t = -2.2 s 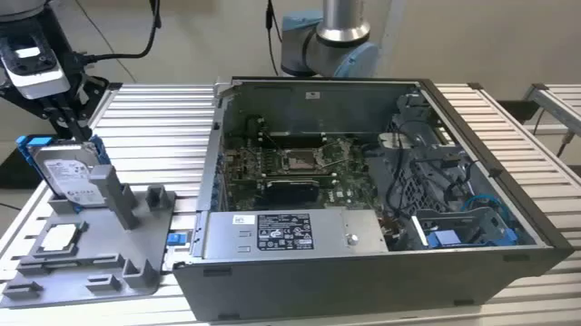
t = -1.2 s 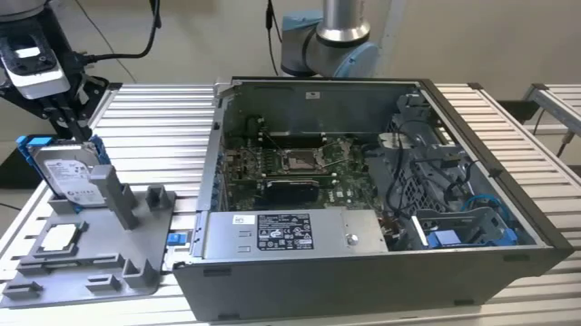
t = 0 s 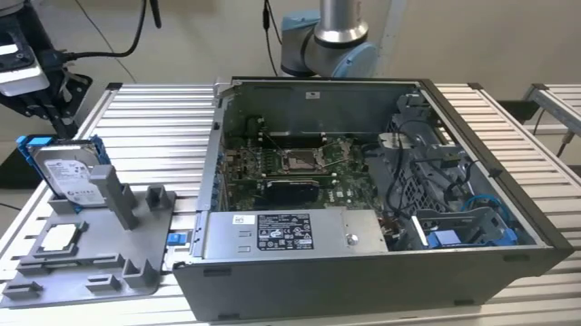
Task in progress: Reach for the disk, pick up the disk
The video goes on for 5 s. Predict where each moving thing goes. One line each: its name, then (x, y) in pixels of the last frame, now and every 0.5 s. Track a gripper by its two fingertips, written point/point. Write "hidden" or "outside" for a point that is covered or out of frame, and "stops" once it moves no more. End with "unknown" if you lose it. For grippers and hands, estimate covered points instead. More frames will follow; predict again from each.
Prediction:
gripper: (73, 136)/(73, 136) (58, 135)/(58, 135) (44, 134)/(44, 134) (40, 134)/(40, 134) stops

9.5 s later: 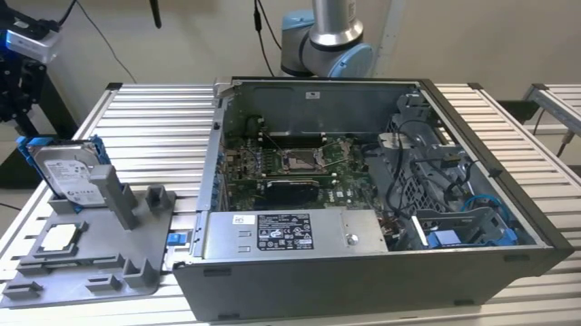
gripper: (34, 135)/(34, 135) (34, 135)/(34, 135) (33, 136)/(33, 136) (33, 136)/(33, 136) (33, 136)/(33, 136) (33, 137)/(33, 137) (33, 137)/(33, 137) (36, 129)/(26, 141) (41, 113)/(12, 149) stops

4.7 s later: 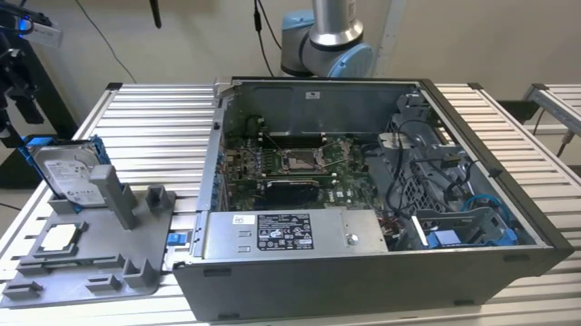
gripper: (41, 113)/(13, 149) (41, 113)/(13, 149) (45, 117)/(18, 153) (49, 121)/(23, 157) (52, 124)/(27, 160) (54, 125)/(30, 161) (54, 125)/(30, 161) (56, 127)/(31, 163) (58, 130)/(34, 167) (61, 135)/(38, 171) (64, 139)/(41, 175)

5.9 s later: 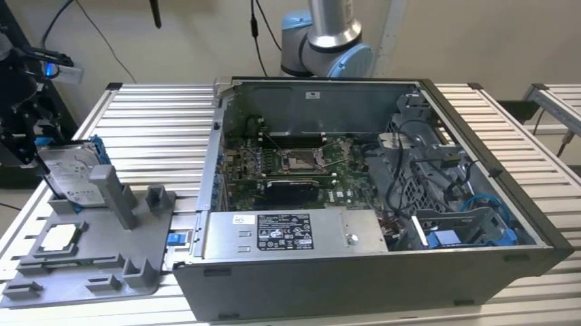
gripper: (64, 139)/(42, 176) (64, 139)/(42, 176) (65, 141)/(43, 177) (68, 144)/(47, 181) (70, 145)/(49, 181) (71, 146)/(50, 182) (74, 147)/(53, 182) (80, 147)/(59, 182) (78, 154)/(64, 178) (74, 169)/(74, 169) (74, 169)/(74, 169)

